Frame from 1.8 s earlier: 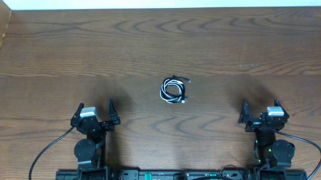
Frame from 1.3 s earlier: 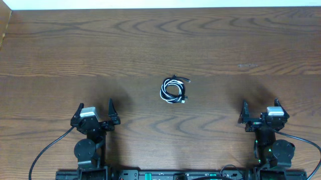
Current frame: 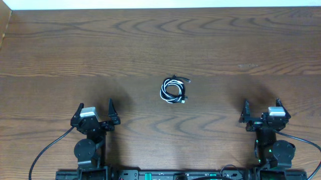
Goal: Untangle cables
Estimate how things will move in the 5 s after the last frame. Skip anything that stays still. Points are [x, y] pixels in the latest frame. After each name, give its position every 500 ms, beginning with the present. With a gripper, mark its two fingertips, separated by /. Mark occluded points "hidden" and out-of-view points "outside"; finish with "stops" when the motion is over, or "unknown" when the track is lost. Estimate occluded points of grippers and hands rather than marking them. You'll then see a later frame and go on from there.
white cable: [172, 91] [172, 91] [172, 91] [172, 91] [172, 91] [172, 91] [172, 91] [172, 91] [175, 93] [180, 90] [186, 78]
black cable: [175, 89] [175, 89] [175, 89] [175, 89] [175, 89] [175, 89] [175, 89] [175, 89] [177, 90] [182, 88] [188, 78]
robot's left gripper: [84, 105]/[110, 101] [84, 105]/[110, 101] [88, 98]/[114, 95] [92, 69]/[117, 68] [106, 69]/[130, 68] [125, 67]/[147, 70] [145, 78]/[160, 76] [155, 90]/[163, 85] [162, 94]/[169, 91] [172, 89]/[173, 88] [189, 73]/[191, 73]
robot's right gripper: [245, 99]/[275, 99] [244, 100]/[273, 99] [238, 101]/[267, 98] [240, 94]/[269, 90] [232, 73]/[257, 68] [229, 66]/[251, 60] [223, 60]/[241, 58] [225, 59]/[243, 59] [224, 60]/[241, 61] [224, 60]/[241, 61] [215, 53]/[228, 51]

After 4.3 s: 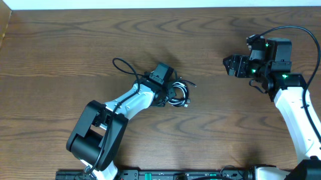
white cable: [177, 94] [184, 83] [190, 71] [190, 72] [190, 68] [187, 59] [181, 57] [179, 56] [181, 55] [183, 57] [185, 70]
black cable: [180, 92] [186, 82] [192, 72] [191, 74] [191, 71] [189, 63] [184, 59] [183, 59] [187, 59] [192, 63] [197, 72]
robot's left gripper: [168, 96]/[169, 96] [187, 73]/[188, 73] [180, 67]/[181, 67] [183, 69]/[184, 69] [181, 66]/[182, 66] [181, 58]/[182, 57] [171, 52]/[171, 51] [171, 52]/[171, 51] [173, 49]/[173, 48] [158, 37]/[159, 37] [160, 73]/[161, 73]
robot's right gripper: [224, 60]/[241, 61] [219, 54]/[235, 53] [209, 56]/[214, 55] [203, 57]/[203, 57] [191, 63]/[191, 63] [187, 60]/[190, 59] [200, 55]/[210, 56] [194, 63]/[203, 65] [189, 65]/[193, 66] [211, 65]/[211, 65] [214, 68]/[214, 68]

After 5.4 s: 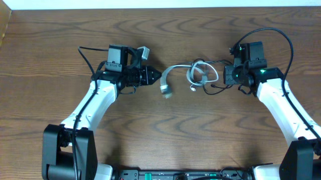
white cable: [191, 75] [194, 73] [196, 70] [197, 69] [197, 69] [196, 69] [181, 73] [173, 71] [158, 71] [153, 75] [153, 76]
black cable: [207, 76] [205, 75] [203, 73] [202, 71] [202, 71] [202, 71] [204, 80] [182, 83] [170, 80] [163, 77] [161, 77]
robot's left gripper: [156, 75]/[161, 74] [163, 69]/[173, 69] [170, 56]/[180, 55] [182, 62]/[191, 61] [192, 65]/[197, 63] [197, 61]/[198, 61] [178, 72]/[179, 71] [167, 66]/[168, 66] [147, 71]/[148, 71] [139, 78]/[140, 77] [147, 82]/[147, 81]
robot's right gripper: [229, 72]/[229, 72] [227, 73]/[227, 73] [206, 66]/[206, 66] [203, 66]/[203, 66] [203, 66]/[203, 66] [203, 66]/[203, 66] [228, 64]/[228, 64] [214, 51]/[220, 49] [190, 59]/[196, 54] [163, 72]/[170, 69] [156, 71]/[161, 69]

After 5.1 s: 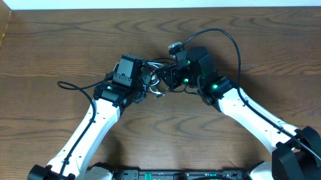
white cable: [153, 76] [153, 76] [154, 76] [155, 76] [161, 76] [165, 74] [169, 72] [163, 70] [161, 69] stops
black cable: [161, 77] [161, 77] [162, 77] [163, 79] [170, 83] [175, 82] [179, 81] [174, 79] [171, 78] [171, 77] [170, 75]
robot's left gripper: [147, 82]/[147, 81] [147, 82]/[147, 81] [147, 82]/[147, 81] [149, 83]/[149, 82] [154, 84]/[155, 83] [152, 81]/[153, 80] [163, 77]/[164, 77] [153, 72]/[154, 72] [151, 72]/[152, 72] stops
robot's right gripper: [156, 72]/[161, 70] [153, 73]/[157, 70] [157, 75]/[160, 71] [151, 75]/[155, 72] [180, 64]/[180, 64] [198, 56]/[211, 55] [181, 72]/[191, 64] [203, 68]/[203, 68] [187, 69]/[193, 66] [208, 80]/[217, 81] [195, 66]/[206, 65]

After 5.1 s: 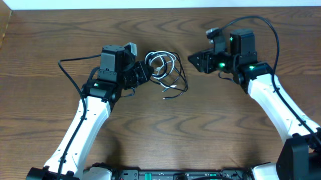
white cable: [161, 66] [165, 68] [166, 69] [168, 70] [169, 69] [171, 67] [168, 64] [167, 63] [169, 66] [193, 74] [191, 70]
black cable: [170, 75] [172, 76] [173, 78] [176, 80] [174, 79] [176, 77] [175, 75] [174, 74] [177, 77] [195, 84] [195, 80]
robot's left gripper: [151, 70]/[152, 69] [156, 72]/[157, 71] [156, 72]/[157, 71] [157, 71]/[158, 70] [157, 70]/[158, 70] [161, 67]/[162, 67] [162, 66]/[163, 65] [164, 65]/[165, 64] [152, 64]/[158, 57] [144, 62]/[155, 54] [163, 56]/[170, 52]
robot's right gripper: [188, 58]/[197, 55] [171, 63]/[179, 62] [181, 68]/[186, 68] [216, 79]/[222, 80] [194, 56]/[206, 51] [180, 66]/[189, 60] [179, 75]/[188, 62] [170, 82]/[173, 72] [170, 70]/[170, 70] [186, 76]/[186, 76] [197, 66]/[197, 66]

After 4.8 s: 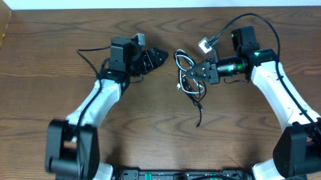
white cable: [188, 73] [196, 66] [197, 64] [199, 64] [199, 61] [199, 60] [201, 62] [194, 62] [190, 63] [188, 65] [176, 69]
black cable: [192, 84] [199, 76] [201, 74] [201, 74] [202, 71] [202, 70] [205, 72] [204, 74] [199, 71] [195, 68] [184, 75]
robot's left gripper: [158, 60]/[168, 54] [178, 63]/[182, 63] [183, 57]/[187, 60] [191, 58]/[192, 63] [192, 52]/[195, 55] [189, 49]/[193, 52] [203, 52]/[205, 53] [183, 54]/[183, 54] [180, 53]/[180, 53] [193, 64]/[194, 64] [173, 70]/[173, 70]
robot's right gripper: [188, 73]/[188, 73] [197, 65]/[197, 65] [197, 65]/[197, 65] [197, 65]/[197, 65] [197, 65]/[197, 65] [197, 65]/[197, 65] [197, 65]/[197, 65] [209, 63]/[209, 63] [209, 63]/[210, 62] [200, 59]/[203, 58] [195, 56]/[204, 52]

